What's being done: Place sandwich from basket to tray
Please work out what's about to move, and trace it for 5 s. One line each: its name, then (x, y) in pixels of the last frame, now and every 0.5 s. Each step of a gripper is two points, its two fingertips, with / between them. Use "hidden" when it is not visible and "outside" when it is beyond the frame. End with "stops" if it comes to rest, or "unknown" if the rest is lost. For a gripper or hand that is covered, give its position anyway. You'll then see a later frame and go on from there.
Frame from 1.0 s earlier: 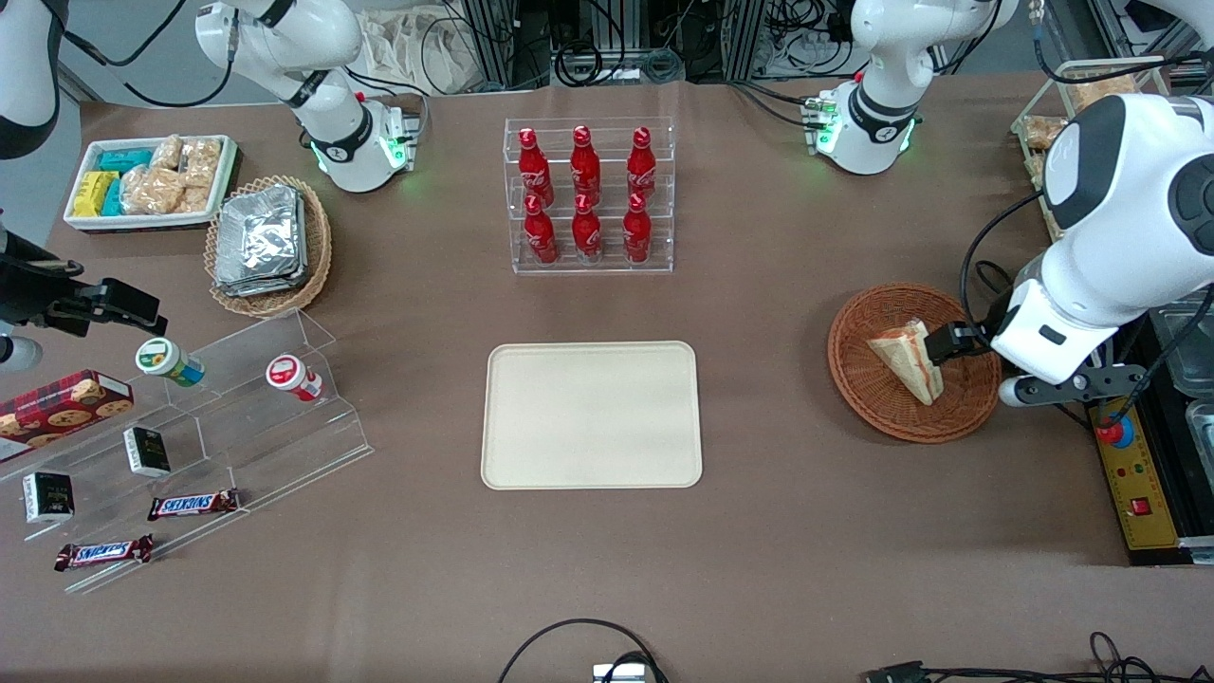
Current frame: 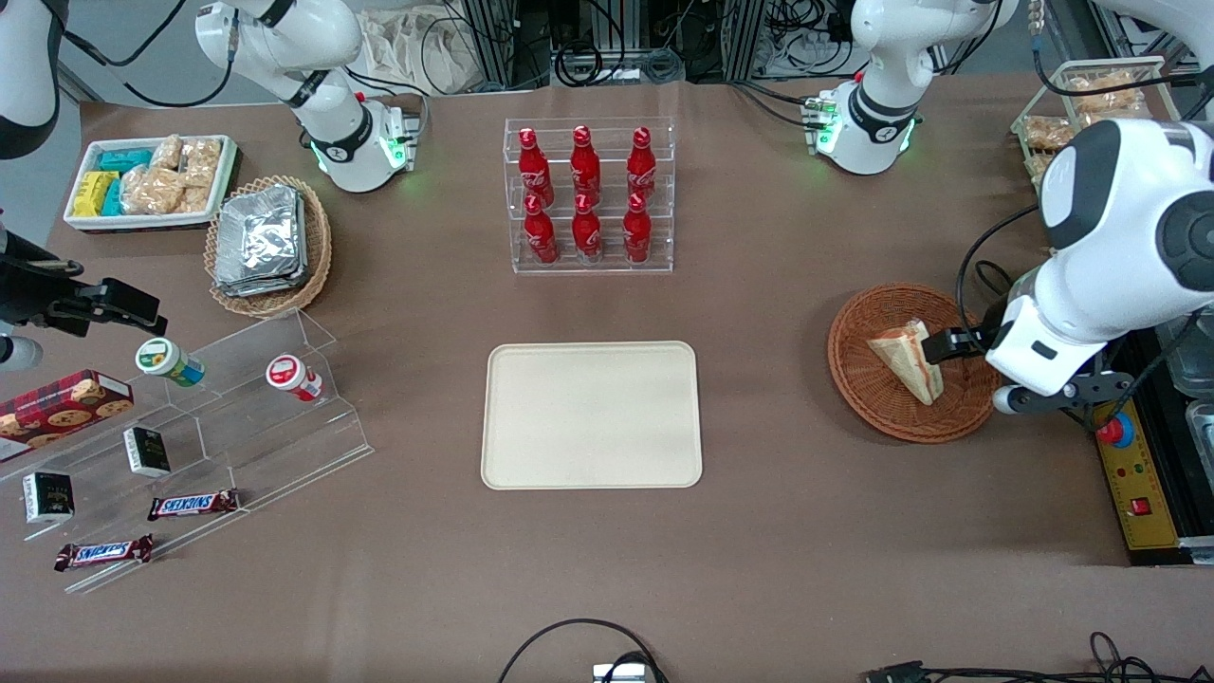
gripper: (935, 357)/(1001, 346) (940, 366)/(992, 343) (914, 359)/(953, 327) (913, 360)/(947, 325) (914, 360)/(947, 325) (910, 363)/(943, 327) (906, 365)/(938, 330) (896, 360)/(927, 325) (903, 350)/(919, 334) (946, 362)/(961, 351) (926, 343)/(939, 337)

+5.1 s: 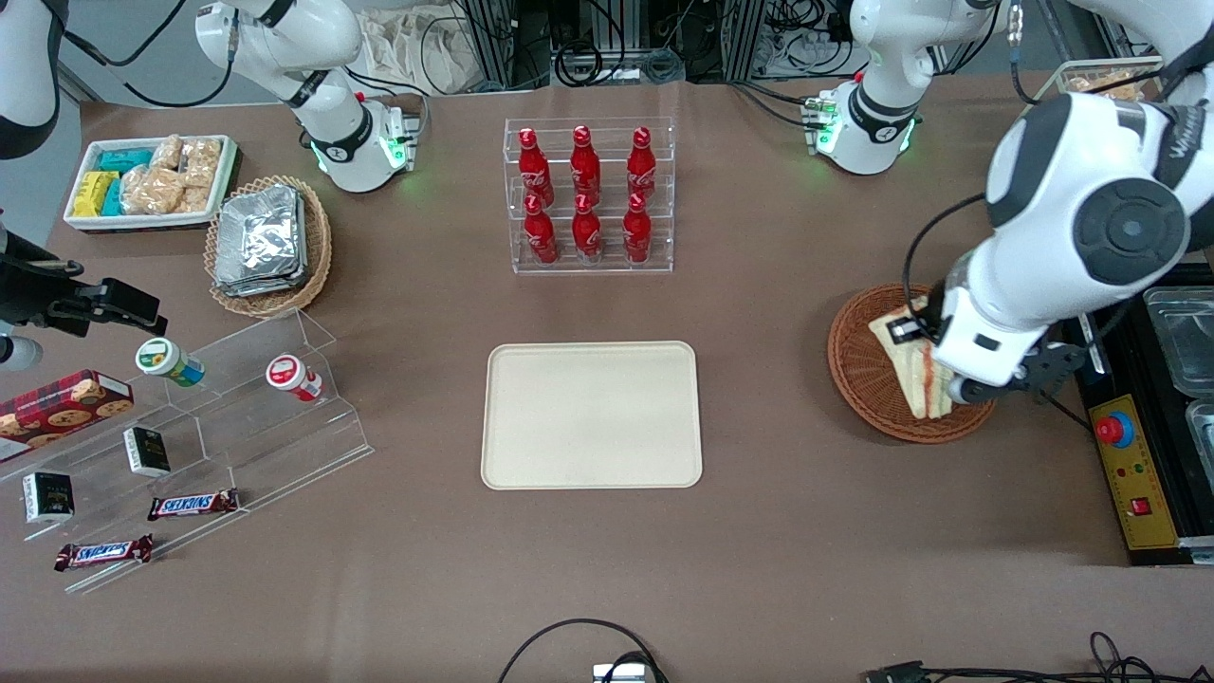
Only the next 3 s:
wrapped triangular sandwich: (916, 360) hidden hidden hidden hidden (668, 393) (668, 393)
gripper: (909, 333)/(922, 328) (808, 308)/(822, 306) (703, 350)/(715, 349) (664, 369)/(674, 367) (657, 375)/(679, 371) (682, 376)/(737, 366) (756, 293)/(817, 288)

